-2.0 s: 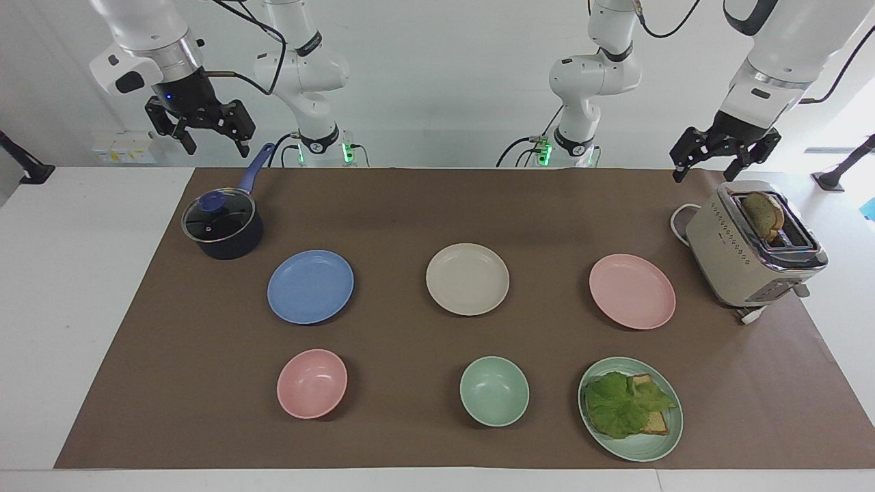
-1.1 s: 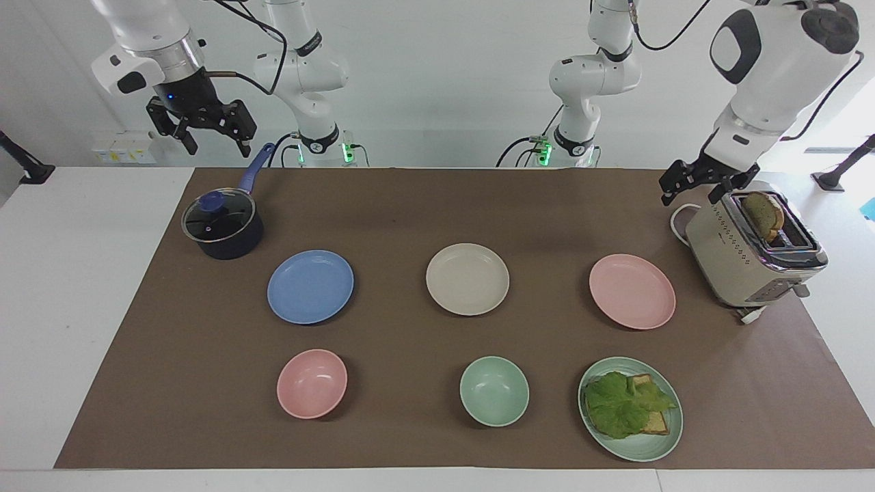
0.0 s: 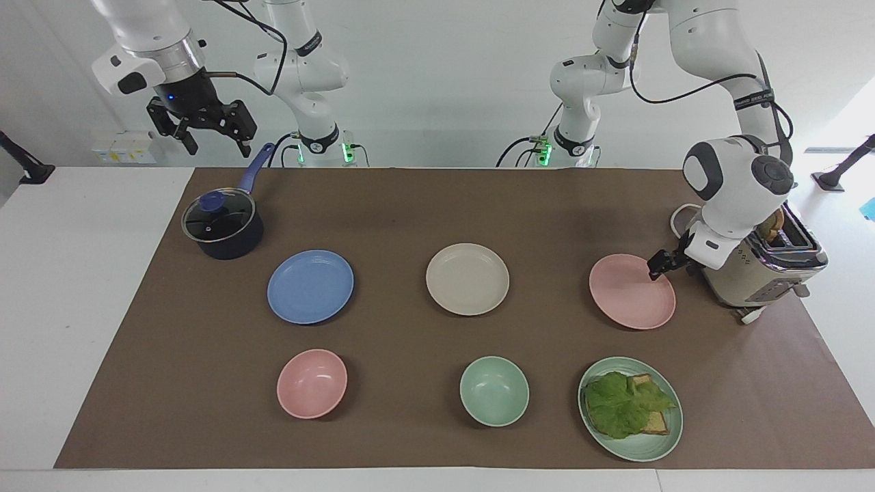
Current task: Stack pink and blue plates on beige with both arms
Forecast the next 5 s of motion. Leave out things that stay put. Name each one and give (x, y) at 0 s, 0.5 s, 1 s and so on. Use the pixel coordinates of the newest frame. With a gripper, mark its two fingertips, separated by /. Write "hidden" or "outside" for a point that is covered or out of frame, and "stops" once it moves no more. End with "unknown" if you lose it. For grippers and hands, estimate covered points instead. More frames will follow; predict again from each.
pink plate: (632, 291) (632, 291) (624, 278) (627, 266) (593, 261) (549, 260) (494, 261) (480, 265) (469, 272) stops
robot's left gripper: (654, 279)/(687, 274) (648, 276)/(672, 272) (659, 274)/(662, 273) (667, 254)/(669, 253) (630, 253)/(632, 253) (589, 251)/(591, 251) (531, 251)/(533, 251) (510, 256)/(512, 256) (502, 258)/(512, 257) (502, 259)/(534, 256) (594, 257)/(631, 256)

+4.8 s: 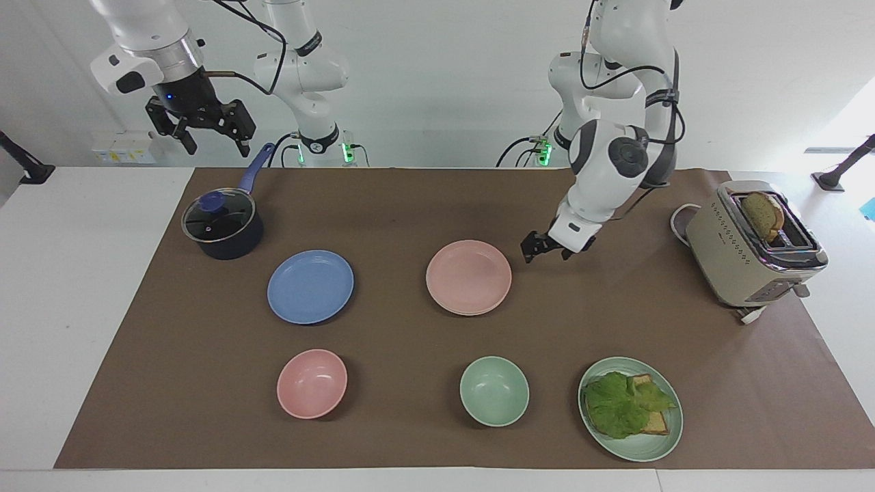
blue plate: (310, 286) (310, 286) (310, 286) (310, 286) (310, 286) (310, 286) (311, 284) (307, 268) (311, 248) (390, 250) (447, 260)
robot's left gripper: (546, 261)/(581, 258) (637, 238)/(677, 239) (674, 183)/(722, 181) (677, 169)/(725, 167) stops
robot's right gripper: (194, 150)/(244, 153) (194, 150)/(243, 153) (195, 178)/(244, 179) (220, 238)/(263, 235) (234, 282)/(272, 275) (245, 293)/(278, 286) (266, 292)/(274, 291) (260, 273)/(262, 272) (273, 248)/(274, 248) (364, 251)/(365, 251) (412, 256)/(413, 256)

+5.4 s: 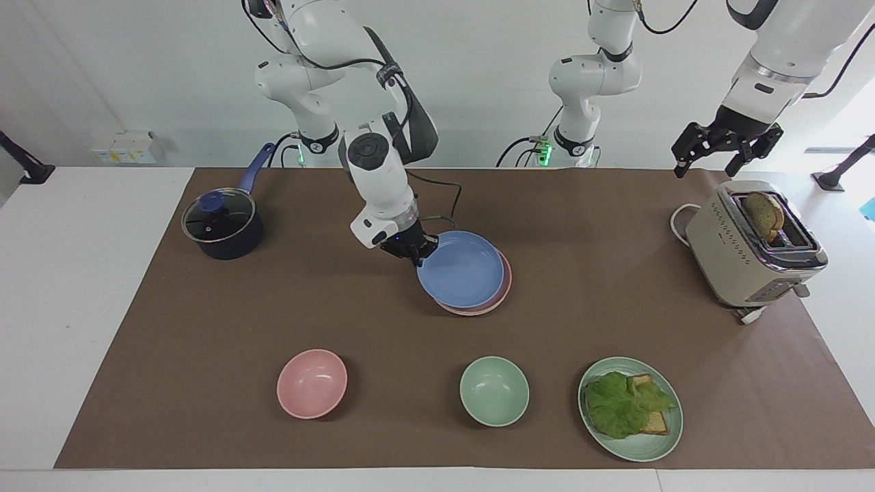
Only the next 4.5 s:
robot's right gripper: (417, 265)/(418, 265) (421, 266)/(423, 266) (413, 268)/(432, 268) (375, 279)/(413, 279) (307, 265)/(349, 265) (260, 249)/(302, 250) (216, 233)/(260, 234) (190, 179)/(240, 180) (186, 171)/(237, 173) (189, 154)/(240, 155)

